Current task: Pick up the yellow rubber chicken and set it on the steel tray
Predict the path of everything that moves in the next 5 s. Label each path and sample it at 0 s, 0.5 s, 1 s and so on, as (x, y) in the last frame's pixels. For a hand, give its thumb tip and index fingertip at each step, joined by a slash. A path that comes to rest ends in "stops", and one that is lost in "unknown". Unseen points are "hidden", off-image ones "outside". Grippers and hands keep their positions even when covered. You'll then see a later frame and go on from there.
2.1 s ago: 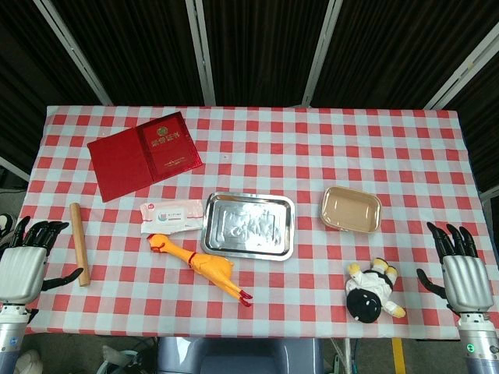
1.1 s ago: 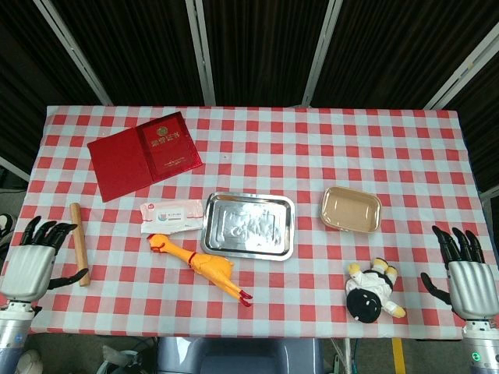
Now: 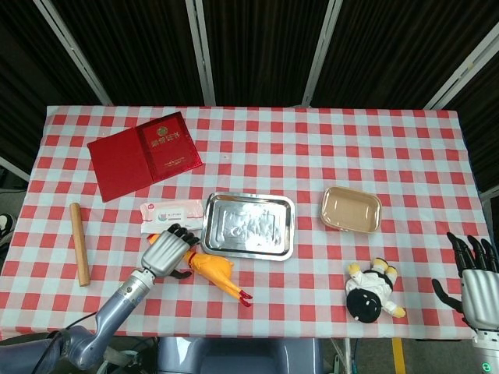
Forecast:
yellow rubber chicken: (203, 266) (201, 267) (202, 268) (218, 266) (238, 251) (260, 230) (279, 233) (292, 239) (297, 243) (299, 245) (302, 245)
left robot hand: (191, 273)/(199, 240) (189, 274)/(196, 249) (192, 273)/(196, 253) (207, 271)/(211, 250) (226, 257)/(231, 235) (248, 235)/(255, 211) (267, 237)/(276, 215) (281, 245)/(290, 222) (286, 249)/(295, 227) (288, 250)/(297, 229) (291, 251)/(300, 230)
right robot hand: (434, 280)/(448, 233) (436, 280)/(451, 234) (433, 278)/(448, 232) (426, 275)/(440, 226) (397, 274)/(405, 219) (353, 277)/(353, 212) (333, 277)/(332, 212) (321, 274)/(320, 212) (316, 270)/(316, 210) stops

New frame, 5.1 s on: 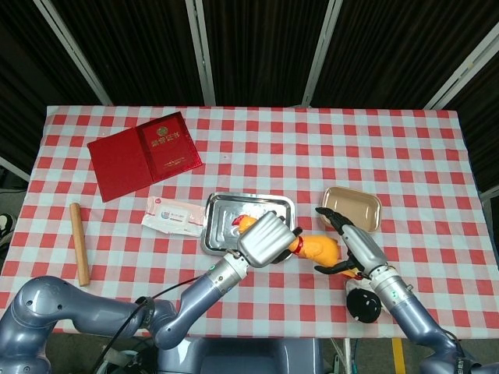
yellow rubber chicken: (302, 245) (304, 245) (304, 246) (304, 245) (306, 243) (305, 245) (302, 245) (302, 247) (298, 247) (291, 245) (274, 233)
left robot hand: (292, 252)/(301, 231) (293, 253)/(302, 232) (293, 254)/(302, 233) (293, 252)/(301, 230) (294, 251)/(301, 229) (291, 254)/(298, 233) (288, 256)/(295, 235) (286, 258)/(293, 237) (283, 256)/(290, 235) (274, 253)/(280, 232) (257, 243)/(262, 221)
right robot hand: (314, 267)/(316, 210) (318, 260)/(316, 227) (319, 257)/(318, 231) (319, 259)/(318, 227) (319, 261)/(318, 215) (322, 256)/(318, 220) (323, 251)/(317, 226) (323, 254)/(318, 229) (324, 266)/(319, 219) (342, 262)/(342, 203) (363, 254)/(370, 194)

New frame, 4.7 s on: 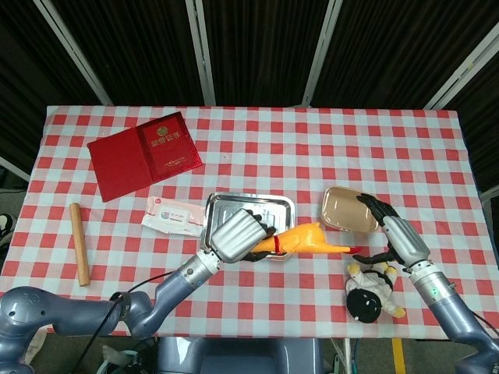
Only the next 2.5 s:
yellow rubber chicken: (287, 244) (265, 226) (256, 217) (261, 220) (261, 223) (262, 228)
left robot hand: (269, 252)/(274, 231) (250, 236)/(253, 215) (241, 228)/(244, 208) (247, 236)/(255, 206) (236, 239)/(249, 192) (218, 231)/(227, 181)
right robot hand: (353, 256)/(357, 197) (369, 252)/(379, 193) (379, 249)/(394, 189) (382, 248)/(398, 189) (390, 246)/(409, 187) (402, 242)/(424, 184)

